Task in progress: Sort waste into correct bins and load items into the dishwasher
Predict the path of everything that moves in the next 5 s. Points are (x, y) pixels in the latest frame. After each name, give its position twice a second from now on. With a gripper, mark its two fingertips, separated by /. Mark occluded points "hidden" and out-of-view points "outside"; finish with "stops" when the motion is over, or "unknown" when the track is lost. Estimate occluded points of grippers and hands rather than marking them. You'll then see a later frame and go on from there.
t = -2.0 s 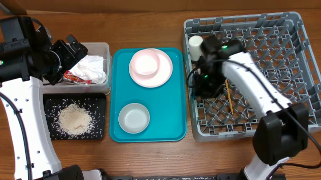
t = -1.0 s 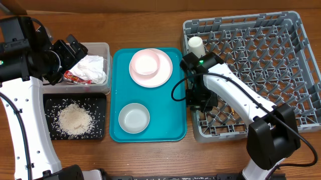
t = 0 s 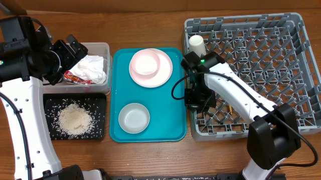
grey bowl: (134, 118) (134, 118) hidden (134, 118) (134, 118) (134, 119) hidden (188, 44) (199, 53) (203, 57) (204, 60)
robot's right gripper: (193, 113)/(197, 113) (181, 94)/(188, 94) (122, 106)/(129, 101) (118, 122)/(125, 116) (118, 129)/(124, 122) (120, 132)/(123, 128) (123, 121)/(123, 121) (173, 52)/(173, 52) (210, 44)/(210, 44) (206, 50)/(206, 51) (208, 53)/(208, 54)

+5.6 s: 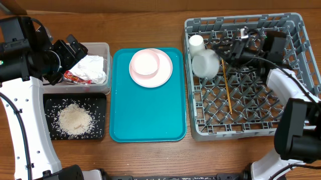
robot's right gripper: (216, 47)/(217, 50) (222, 40)/(227, 43) (139, 65)/(147, 57) (132, 73)/(138, 64) (140, 75)/(145, 67) (143, 75)/(145, 72) (144, 75)/(146, 71) (145, 74)/(145, 73) (146, 78)/(148, 75) (146, 75)/(146, 75) (148, 67)/(148, 67)

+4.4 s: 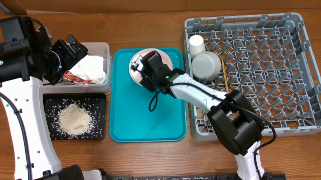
pink bowl: (145, 63) hidden hidden hidden (213, 88) (207, 89) (205, 90) (210, 95) (213, 100) stops
robot's right gripper: (146, 75)/(146, 75) (146, 66)/(146, 66) (189, 69)/(189, 69) (218, 72)/(218, 72) (219, 78)/(219, 78) (209, 76)/(209, 76) (211, 79)/(211, 80) (223, 74)/(224, 78) (221, 59)/(222, 63) (153, 57)/(164, 52) (140, 71)/(148, 67)

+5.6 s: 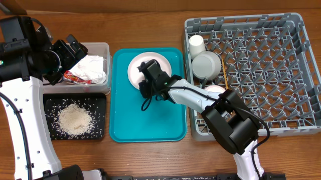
pink plate: (149, 71) (144, 83) (143, 84) (143, 84) (143, 84) (143, 84) (144, 85) (163, 78) (209, 59) (256, 41) (260, 43)
robot's right gripper: (144, 87)/(145, 87) (131, 102)/(132, 102) (136, 83)/(143, 80) (156, 71)/(166, 67) (161, 76)/(167, 73) (159, 78)/(166, 75) (164, 79)/(165, 79) (164, 70)/(164, 70) (228, 40)/(228, 40) (280, 43)/(280, 43) (269, 47)/(269, 47)

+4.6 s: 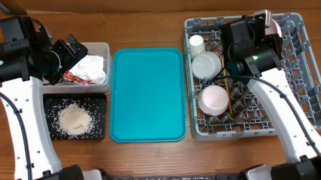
pink plate: (265, 37) (258, 45) (252, 52) (246, 60) stops
robot's right gripper: (280, 43)/(280, 43) (266, 48)/(266, 48) (254, 50)/(256, 49) (232, 48)/(256, 43) (206, 54)/(231, 48) (202, 55)/(226, 49) (202, 55)/(226, 49) (202, 55)/(226, 49) (202, 55)/(227, 49) (203, 54)/(228, 48) (239, 29)/(279, 25)

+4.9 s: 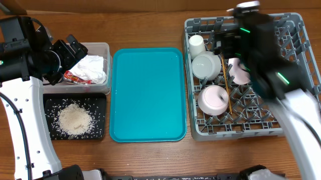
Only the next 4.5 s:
robot's left gripper: (67, 69)/(87, 49) (67, 69)/(87, 49) (67, 69)/(87, 49) (67, 69)/(87, 49) (67, 69)/(87, 49) (67, 69)/(87, 49) (71, 67)/(92, 49) (73, 112)/(100, 99) (81, 106)/(105, 101) (88, 105)/(110, 102)
robot's right gripper: (221, 31)/(255, 26) (275, 80)/(312, 83) (244, 92)/(268, 92) (234, 99)/(257, 99) (230, 102)/(254, 101) stops

